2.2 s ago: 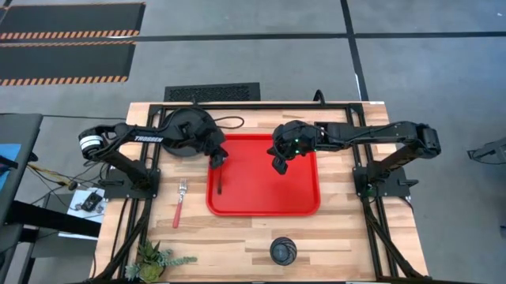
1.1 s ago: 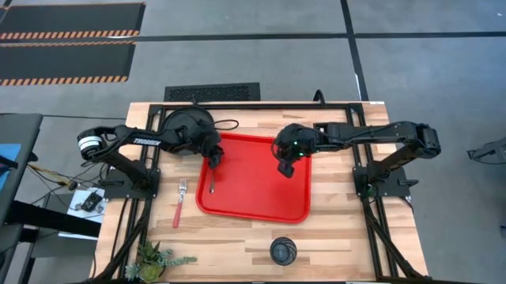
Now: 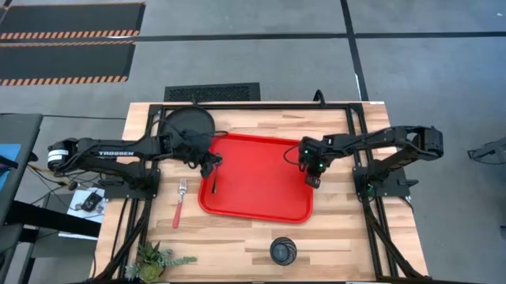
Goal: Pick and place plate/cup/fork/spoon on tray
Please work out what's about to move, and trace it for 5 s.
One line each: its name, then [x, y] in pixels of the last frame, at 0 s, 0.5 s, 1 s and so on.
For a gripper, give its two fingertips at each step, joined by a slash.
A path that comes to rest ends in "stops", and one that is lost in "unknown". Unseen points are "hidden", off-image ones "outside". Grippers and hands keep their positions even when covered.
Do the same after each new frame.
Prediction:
robot's left gripper: [221, 160]/[221, 160] [221, 162]/[221, 162] [205, 175]/[205, 175] [202, 184]/[202, 184] [205, 189]/[205, 189] [206, 191]/[206, 191] [206, 191]/[206, 191] [207, 191]/[207, 191] [209, 191]/[209, 191] [201, 191]/[201, 191] [206, 191]/[206, 191]
robot's right gripper: [308, 177]/[308, 177] [309, 171]/[309, 171] [315, 161]/[315, 160] [319, 161]/[319, 161] [318, 160]/[319, 159] [317, 158]/[317, 158] [317, 157]/[317, 157] [317, 155]/[318, 155] [320, 154]/[321, 154] [318, 155]/[318, 154] [315, 153]/[316, 153]

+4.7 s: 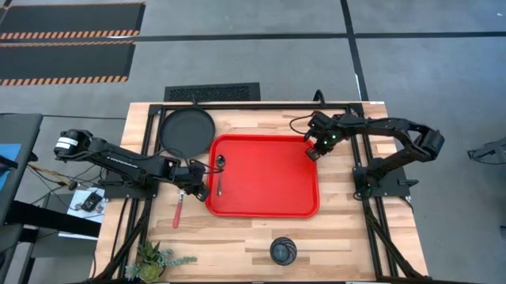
dark round plate: [187, 132] [187, 132] [187, 132] [187, 132] [187, 132] [187, 131] [187, 126] [200, 118] [234, 133] [255, 157] [259, 166]
robot's left gripper: [206, 190]/[206, 190] [207, 192]/[207, 192] [206, 189]/[206, 189] [196, 158]/[196, 158] [195, 150]/[199, 156] [196, 150]/[200, 156] [196, 150]/[196, 150] [207, 135]/[207, 135] [241, 153]/[241, 153] [267, 175]/[267, 175] [275, 189]/[275, 189]
robot's right gripper: [316, 154]/[316, 154] [316, 152]/[316, 152] [316, 147]/[317, 147] [302, 141]/[303, 141] [295, 145]/[295, 144] [295, 144]/[295, 144] [295, 144]/[296, 144] [297, 137]/[297, 137] [304, 131]/[304, 131] [312, 120]/[312, 120] [315, 116]/[315, 116]

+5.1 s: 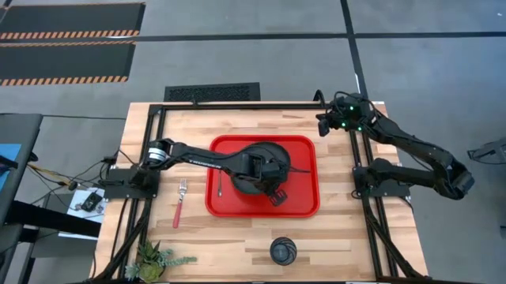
robot's left gripper: [276, 189]/[276, 189] [282, 187]/[282, 187] [284, 185]/[284, 185] [282, 190]/[282, 190] [282, 189]/[284, 191] [286, 189]/[288, 191] [292, 175]/[293, 176] [301, 174]/[301, 174] [306, 176]/[306, 176] [295, 165]/[295, 165] [264, 155]/[264, 155]
robot's right gripper: [315, 116]/[315, 116] [315, 117]/[316, 117] [315, 117]/[315, 117] [315, 117]/[315, 117] [315, 117]/[315, 117] [315, 117]/[315, 117] [315, 118]/[316, 117] [318, 122]/[318, 122] [312, 133]/[312, 133] [311, 137]/[311, 137] [308, 147]/[308, 147]

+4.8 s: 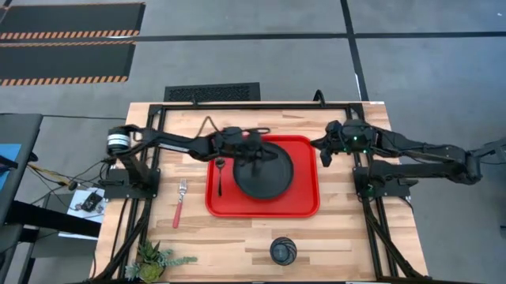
dark translucent cup: [283, 251] [283, 251] [283, 251] [283, 251] [283, 251] [283, 251] [283, 251] [281, 253] [284, 223] [288, 185] [300, 145]
robot's left gripper: [279, 157]/[279, 157] [241, 156]/[241, 156] [218, 159]/[218, 159] [213, 158]/[213, 158] [213, 159]/[213, 159] [213, 160]/[213, 160] [213, 162]/[213, 162] [212, 162]/[212, 162] [212, 162]/[212, 162] [212, 160]/[212, 160] [211, 155]/[211, 155]
robot's right gripper: [309, 143]/[309, 143] [302, 160]/[303, 160] [293, 180]/[293, 180] [284, 181]/[284, 180] [282, 182]/[283, 180] [285, 203]/[290, 196] [290, 229]/[295, 220] [283, 251]/[288, 241] [286, 246]/[286, 246] [293, 190]/[294, 189] [305, 135]/[305, 134]

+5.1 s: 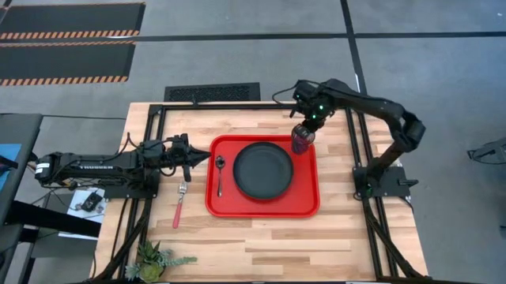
robot's right gripper: [307, 134]/[308, 134] [309, 135]/[310, 134] [309, 135]/[310, 134] [310, 138]/[311, 137] [308, 138]/[312, 135] [304, 131]/[309, 126] [284, 167]/[284, 166] [278, 189]/[278, 189] [277, 196]/[277, 196] [279, 200]/[279, 199] [281, 203]/[281, 202]

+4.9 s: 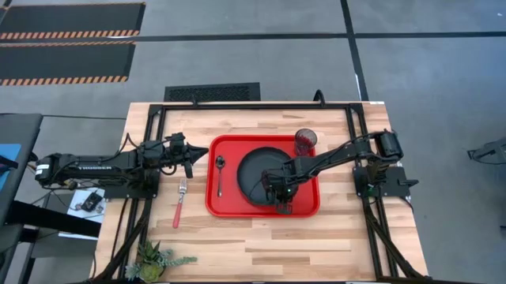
robot's left gripper: [209, 150]/[209, 150] [209, 151]/[209, 151] [209, 151]/[209, 151] [209, 155]/[209, 155] [202, 165]/[202, 165] [211, 173]/[211, 173] [194, 198]/[194, 198] [185, 203]/[186, 203] [179, 197]/[185, 199] [179, 200]/[184, 201] [182, 202]/[183, 202]
robot's right gripper: [281, 203]/[281, 202] [281, 199]/[281, 199] [283, 203]/[283, 203] [281, 192]/[281, 191] [282, 185]/[282, 185] [295, 167]/[295, 166] [300, 162]/[300, 162] [299, 157]/[299, 156] [295, 154]/[295, 154] stops

